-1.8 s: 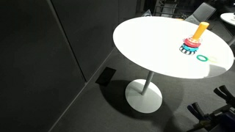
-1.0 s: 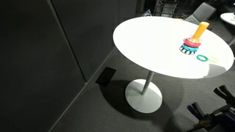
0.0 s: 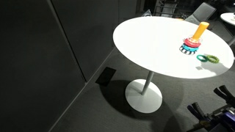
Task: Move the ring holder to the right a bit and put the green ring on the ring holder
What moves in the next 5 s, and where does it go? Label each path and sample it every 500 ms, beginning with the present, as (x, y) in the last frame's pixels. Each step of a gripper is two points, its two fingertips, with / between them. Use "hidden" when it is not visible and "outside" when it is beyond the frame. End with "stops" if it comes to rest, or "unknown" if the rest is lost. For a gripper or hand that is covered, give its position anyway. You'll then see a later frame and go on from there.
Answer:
gripper: outside outside/(223, 39) (229, 40)/(215, 43) (229, 41)/(215, 43) (224, 42)/(211, 45) (214, 47)/(201, 50) (205, 47)/(193, 50) (202, 45)/(190, 48) (201, 43)/(189, 46) (201, 41)/(189, 43) (203, 40)/(190, 41)

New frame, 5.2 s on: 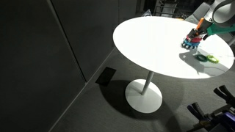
dark green ring: (202, 58) (202, 58) (202, 58) (202, 58) (202, 58) (202, 58) (202, 58) (202, 58) (202, 58) (200, 57) (204, 53)
gripper: (203, 40)/(190, 42) (202, 43)/(188, 45) (202, 46)/(189, 48) (203, 50)/(190, 51) (203, 53)/(191, 54) (202, 55)/(190, 56) (203, 56)/(190, 57) (202, 57)/(190, 58) (200, 58)/(191, 60) (197, 58)/(195, 58) (201, 54)/(199, 54)

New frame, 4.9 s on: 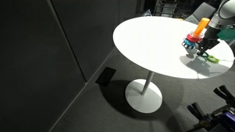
dark green ring: (203, 54) (209, 45) (216, 34) (220, 24) (219, 19) (215, 17) (211, 17) (208, 18) (206, 18) stops
gripper: (200, 55)/(198, 55) (206, 46)/(204, 46) (212, 35)/(210, 35) (216, 24)/(214, 24) (215, 18)/(213, 18) (211, 17)/(209, 16) (206, 16)/(204, 16) (204, 19)/(202, 18) (202, 18)/(200, 18) stops

